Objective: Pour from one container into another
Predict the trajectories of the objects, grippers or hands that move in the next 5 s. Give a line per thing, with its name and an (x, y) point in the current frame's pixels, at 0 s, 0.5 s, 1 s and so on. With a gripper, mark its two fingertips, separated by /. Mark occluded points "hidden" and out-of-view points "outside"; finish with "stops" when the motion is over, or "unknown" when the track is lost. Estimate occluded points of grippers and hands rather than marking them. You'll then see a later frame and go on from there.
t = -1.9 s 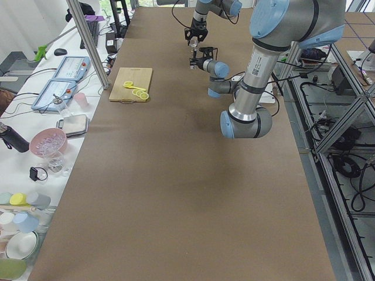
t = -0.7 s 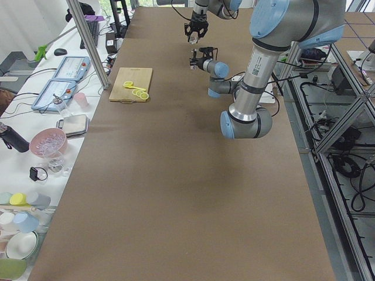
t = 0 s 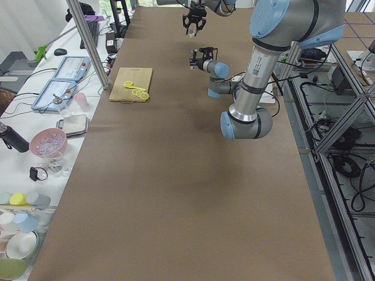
small clear glass: (192, 32) (189, 28) (186, 24) (183, 21) (181, 20) (180, 21) (179, 23) (178, 26) (177, 29) (176, 33) (176, 36)
steel jigger: (193, 59) (190, 62) (186, 65) (183, 68) (181, 74) (178, 78) (173, 82) (169, 86) (167, 92) (166, 101) (165, 110)
robot's left gripper: (191, 60)/(193, 60) (189, 62)/(192, 62) (185, 63)/(187, 63) (179, 69)/(182, 68) (178, 76)/(180, 76) (172, 80)/(175, 79) (171, 85)/(174, 84) (167, 89)/(169, 88) (161, 91)/(162, 89) (161, 101)/(162, 99) (161, 113)/(161, 110)
robot's right gripper: (196, 38)/(188, 36) (190, 31)/(183, 29) (187, 28)/(180, 26) (187, 27)/(180, 24) (185, 25)/(179, 22) (181, 25)/(175, 23) (180, 27)/(174, 25) (180, 31)/(174, 29) (181, 34)/(176, 33) (179, 37)/(174, 36) (179, 41)/(173, 40)

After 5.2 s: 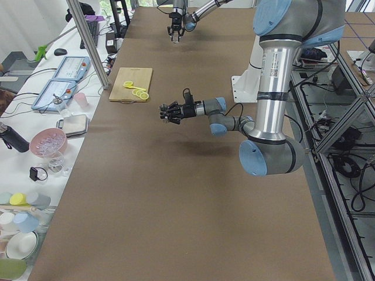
small clear glass: (175, 38) (175, 42) (174, 46) (174, 50) (174, 52) (174, 52) stops
steel jigger: (165, 114) (164, 116) (164, 119) (164, 121) stops
robot's left gripper: (161, 117)/(160, 114) (160, 124)/(160, 121) stops
robot's right gripper: (179, 43)/(173, 42) (178, 47)/(173, 46) (177, 51)/(172, 50) (177, 55)/(171, 54) (177, 56)/(172, 56) (177, 57)/(171, 56) (177, 57)/(171, 56) (178, 57)/(170, 55) (178, 56)/(169, 55) stops

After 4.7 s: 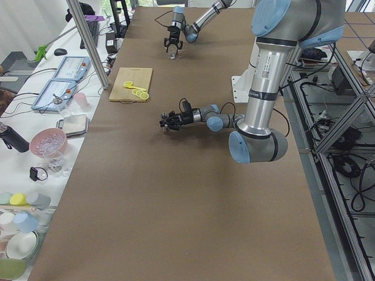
robot's left gripper: (161, 126)/(160, 123) (161, 126)/(160, 123) (163, 128)/(161, 122) (165, 129)/(163, 118) (170, 124)/(168, 113) (177, 123)/(175, 112) (179, 113)/(177, 101) (178, 103)/(178, 93) (163, 97)/(166, 88) (145, 99)/(150, 89) (135, 116)/(140, 103)
robot's right gripper: (177, 55)/(168, 54) (176, 54)/(167, 52) (172, 48)/(162, 45) (171, 44)/(160, 42) (168, 43)/(158, 39) (164, 42)/(155, 38) (163, 39)/(156, 36) (164, 35)/(160, 32) (166, 32)/(163, 29) (166, 27)/(165, 22) (169, 15)/(170, 10)

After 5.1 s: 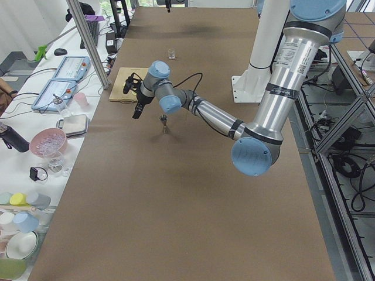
robot's left gripper: (134, 119)/(139, 106) (133, 137)/(132, 121) (139, 168)/(136, 151) (150, 202)/(149, 182) (163, 210)/(160, 189) (164, 201)/(162, 180) (169, 202)/(166, 182) (170, 208)/(166, 187) stops
robot's right gripper: (171, 13)/(172, 8) (187, 8)/(188, 3) (190, 8)/(191, 2) stops

